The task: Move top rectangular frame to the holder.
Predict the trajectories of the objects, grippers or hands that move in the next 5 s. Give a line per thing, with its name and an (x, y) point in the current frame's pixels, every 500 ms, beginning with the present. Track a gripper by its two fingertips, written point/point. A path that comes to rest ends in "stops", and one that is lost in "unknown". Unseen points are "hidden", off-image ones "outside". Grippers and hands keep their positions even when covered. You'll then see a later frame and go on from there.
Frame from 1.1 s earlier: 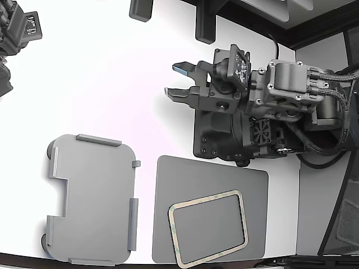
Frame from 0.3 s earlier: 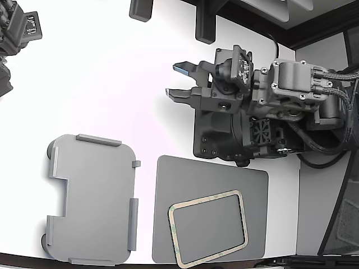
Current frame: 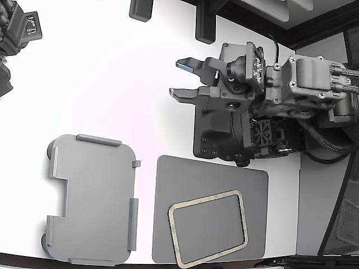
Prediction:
rectangular frame with beige adhesive backing: (209, 227) (209, 227) (209, 227) (209, 227) (209, 227) (209, 227) (211, 228) (204, 242) (156, 248) (105, 209) (102, 206)
right black gripper: (176, 64)/(170, 92) (177, 133)/(175, 163) (187, 172)/(188, 200) (196, 191)/(198, 216) (190, 192)/(193, 214) (187, 194)/(191, 210) (191, 201)/(192, 205) (190, 203)/(190, 207) (171, 204)/(169, 209) (136, 187)/(135, 192) (134, 184)/(132, 189)

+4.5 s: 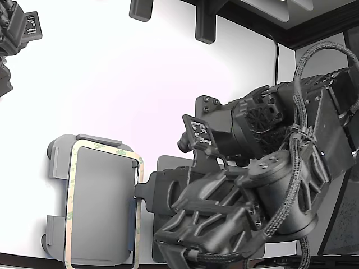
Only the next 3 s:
rectangular frame with beige adhesive backing: (105, 209) (102, 206) (100, 202) (98, 200) (96, 201) stops
right black gripper: (136, 187)/(135, 192) (134, 184)/(132, 189) (131, 182)/(130, 186) (129, 179)/(127, 184) (127, 179)/(126, 184) (133, 160)/(130, 167) (162, 80)/(152, 100)

